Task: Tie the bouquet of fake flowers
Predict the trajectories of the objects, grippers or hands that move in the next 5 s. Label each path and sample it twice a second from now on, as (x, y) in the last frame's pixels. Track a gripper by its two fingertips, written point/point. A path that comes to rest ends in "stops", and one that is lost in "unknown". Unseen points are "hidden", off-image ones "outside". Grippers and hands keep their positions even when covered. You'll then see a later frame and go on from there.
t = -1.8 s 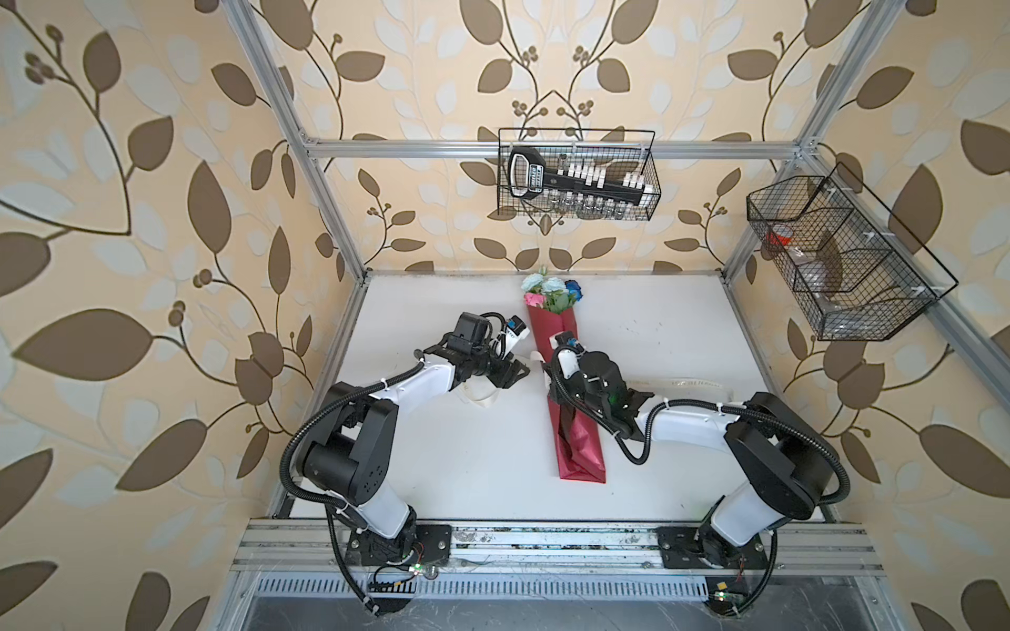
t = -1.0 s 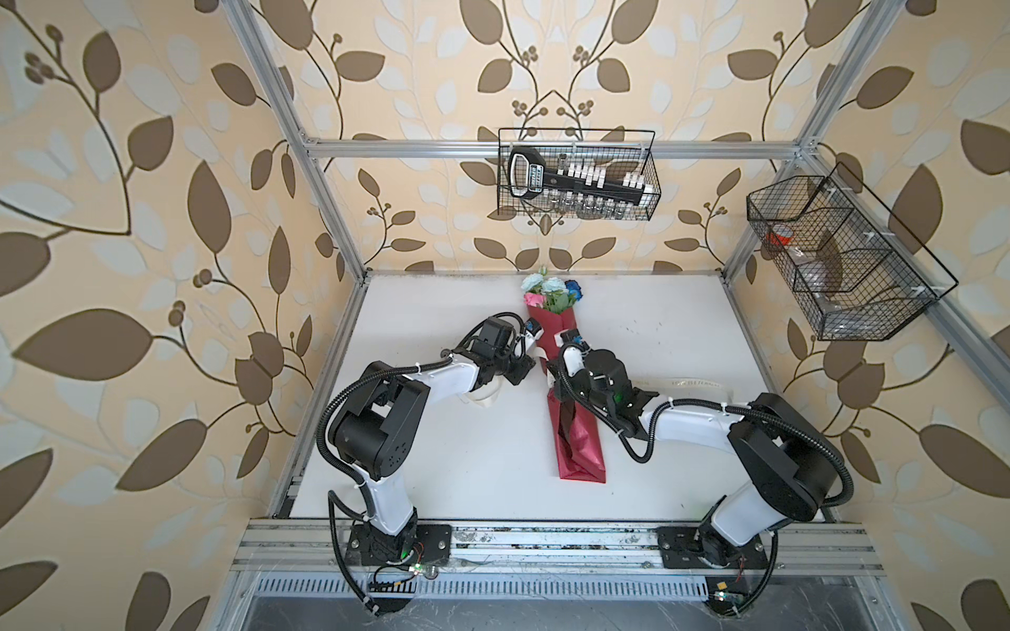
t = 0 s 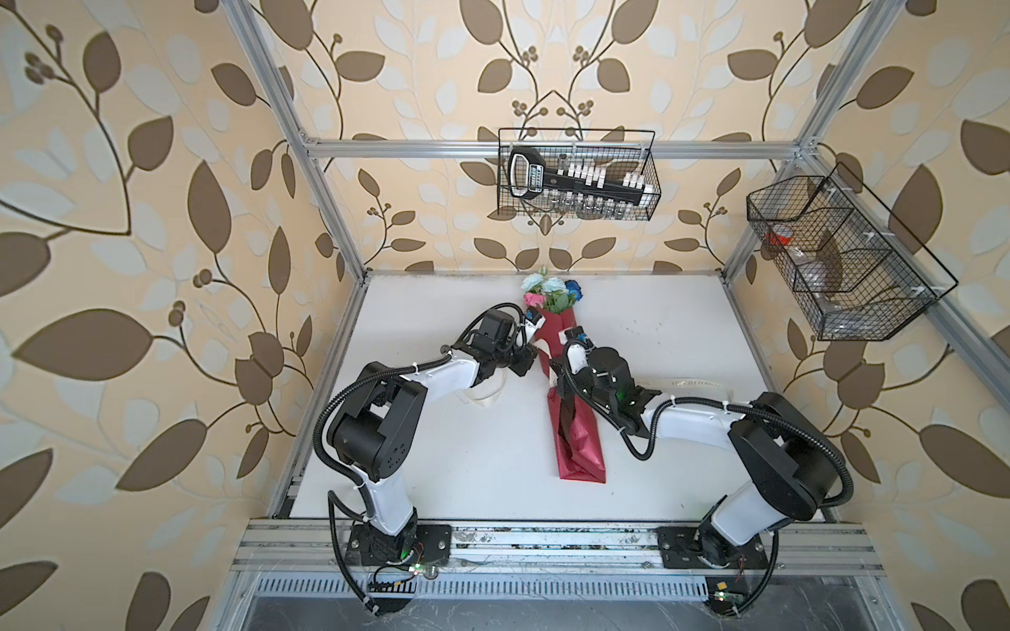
cream ribbon: (568, 379) (568, 379) (568, 379) (568, 379) (568, 379) (567, 377) (561, 373) (550, 367) (534, 369) (520, 380) (518, 385)
robot's left gripper: (536, 351)/(536, 351) (537, 356)/(538, 356) (536, 360)/(536, 360) (538, 363)/(538, 363) (541, 362)/(542, 362) (545, 365)/(546, 365) (547, 366)/(548, 366) (558, 381)/(558, 381) (560, 388)/(560, 388) (562, 398)/(562, 399) (563, 399)/(563, 400)
robot's right gripper: (550, 362)/(550, 361) (566, 356)/(580, 351) (698, 370)/(719, 385) (699, 374)/(723, 395) (700, 368)/(711, 378) (680, 353)/(680, 353) (622, 282)/(623, 283) (535, 277)/(536, 277) (480, 316)/(480, 316) (462, 369)/(466, 366) (470, 371)/(479, 365)

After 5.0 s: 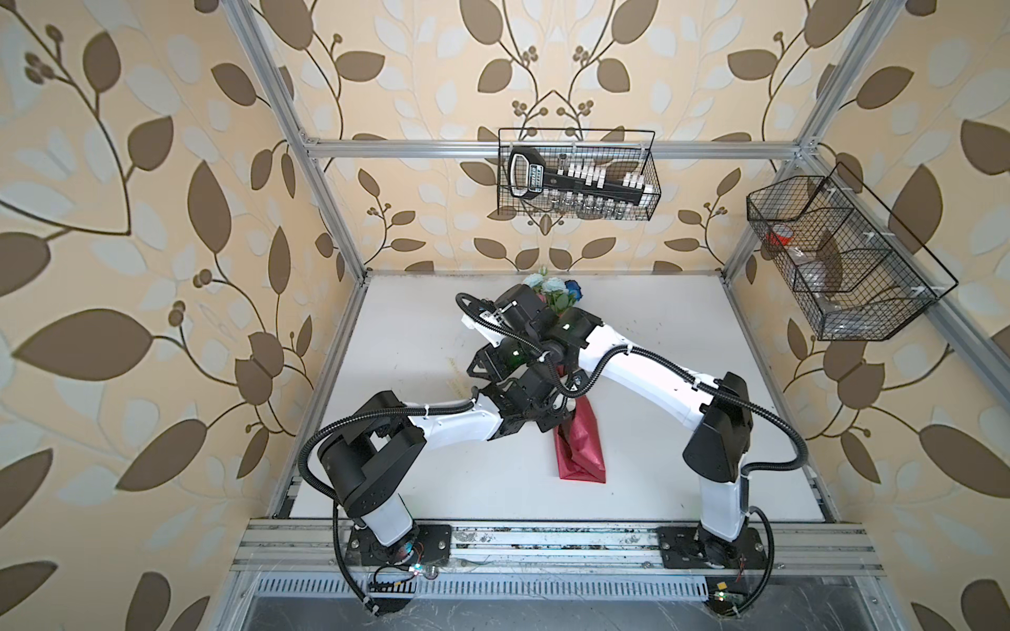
cream ribbon: (518, 385) (523, 388) (526, 390) (526, 390) (526, 390) (526, 390) (530, 389) (543, 387) stops
robot's left gripper: (563, 399)/(563, 400) (553, 381)/(554, 381) (548, 372)/(548, 372) (548, 374)/(549, 374) (548, 374)/(549, 375) (547, 374)/(548, 374) (546, 373)/(547, 373) (546, 373)/(546, 373) (536, 368)/(537, 368) (537, 360)/(537, 360) (533, 368)/(534, 368)
robot's right gripper: (470, 371)/(479, 365) (618, 308)/(633, 307) (527, 441)/(539, 428) (499, 451)/(511, 431) (488, 428)/(502, 408) (486, 426)/(486, 426) (497, 420)/(498, 420) (560, 392)/(561, 391) (608, 383)/(609, 383) (620, 389)/(620, 389) (627, 393)/(627, 393)

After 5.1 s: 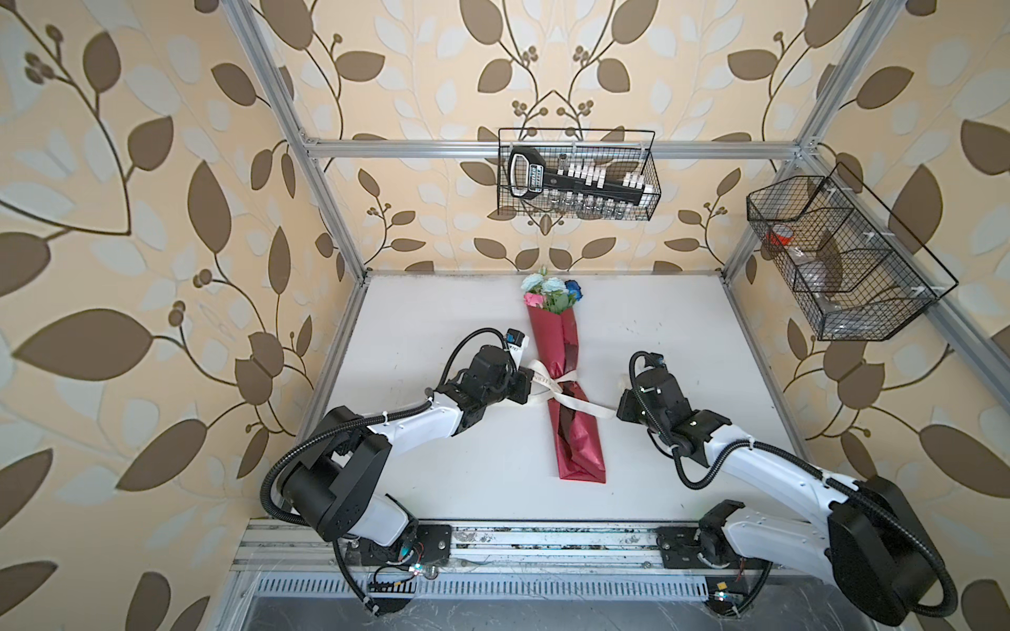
robot's left gripper: (532, 372)/(532, 373) (533, 412)/(534, 412) (514, 414)/(537, 424) (535, 370)/(553, 385) (555, 373)/(565, 388) (554, 380)/(557, 384) stops
robot's right gripper: (624, 397)/(624, 397) (624, 388)/(625, 388) (619, 369)/(619, 369) (619, 368)/(619, 368) (619, 368)/(619, 368) (619, 367)/(619, 367) (625, 376)/(637, 380) (597, 391)/(608, 390) (570, 416)/(577, 413) (574, 407)/(583, 403) (579, 408)/(592, 403)

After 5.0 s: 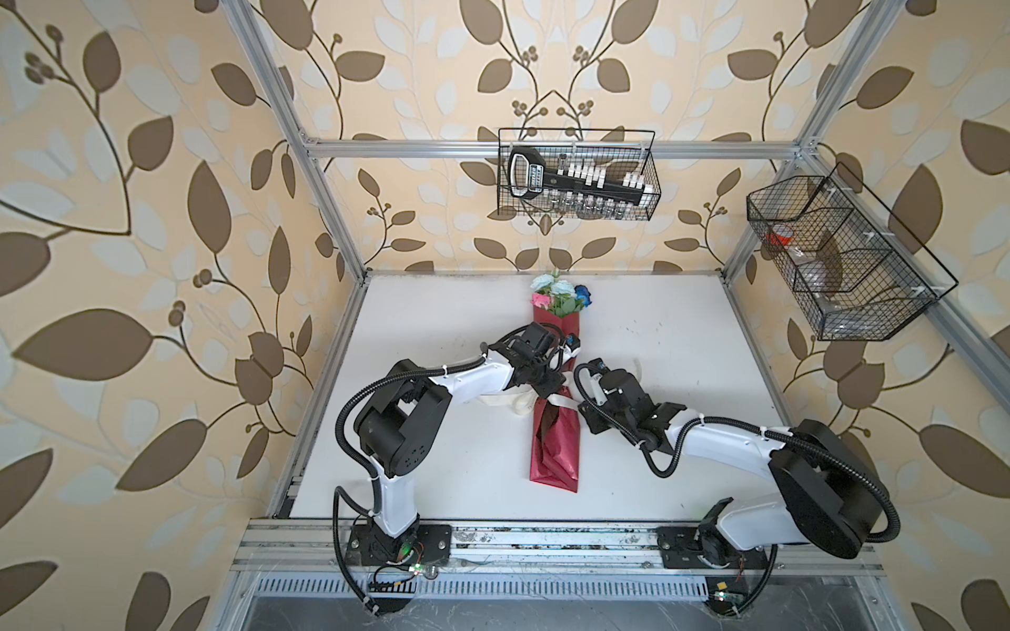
robot's right gripper: (579, 408)/(592, 403) (575, 416)/(591, 410) (569, 406)/(585, 400) (570, 392)/(572, 391) (569, 382)/(569, 382) (565, 371)/(573, 371) (581, 382)/(594, 377) (579, 387)/(593, 379) (574, 388)/(584, 382) (579, 390)/(581, 388) (577, 380)/(577, 380)

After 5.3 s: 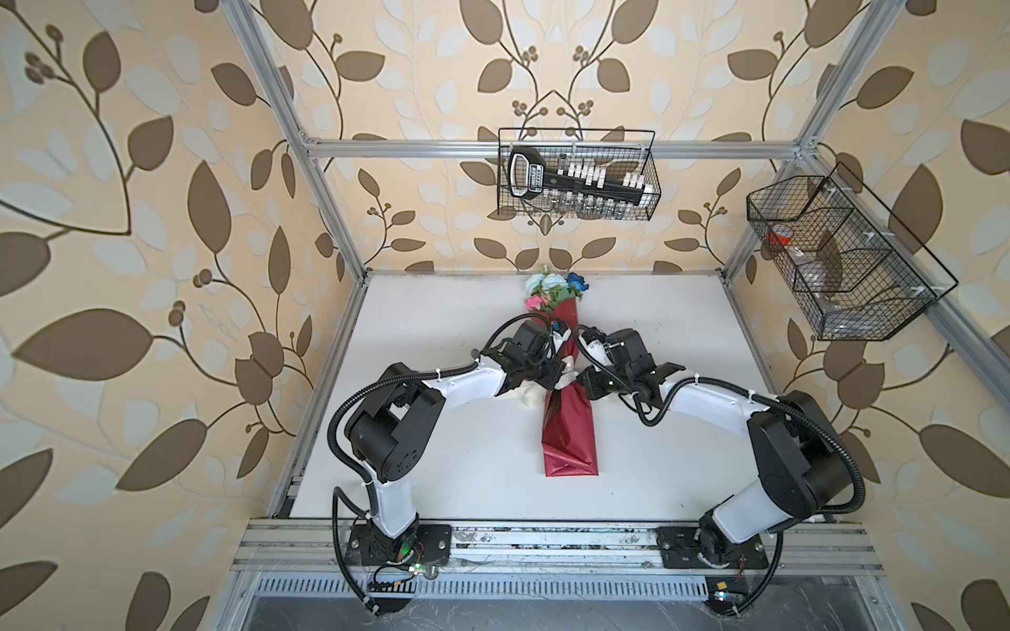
robot's right gripper: (577, 379)/(577, 379) (580, 385)/(581, 385) (567, 381)/(567, 381) (565, 377)/(565, 377) (561, 364)/(561, 364) stops

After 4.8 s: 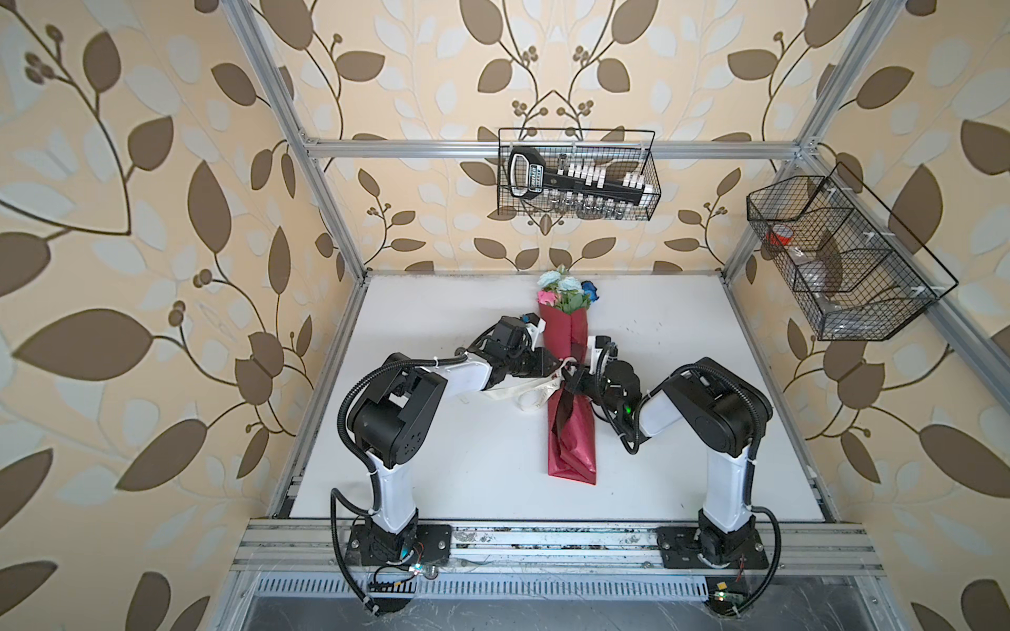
robot's right gripper: (559, 364)/(559, 364) (558, 364)/(559, 364) (558, 363)/(559, 363) (558, 365)/(559, 365) (562, 365)/(564, 365) (576, 360)/(581, 359) (585, 366)/(588, 366) (592, 351)/(596, 352) (584, 350)/(588, 351) (580, 349)/(584, 350) (575, 352)/(580, 353)

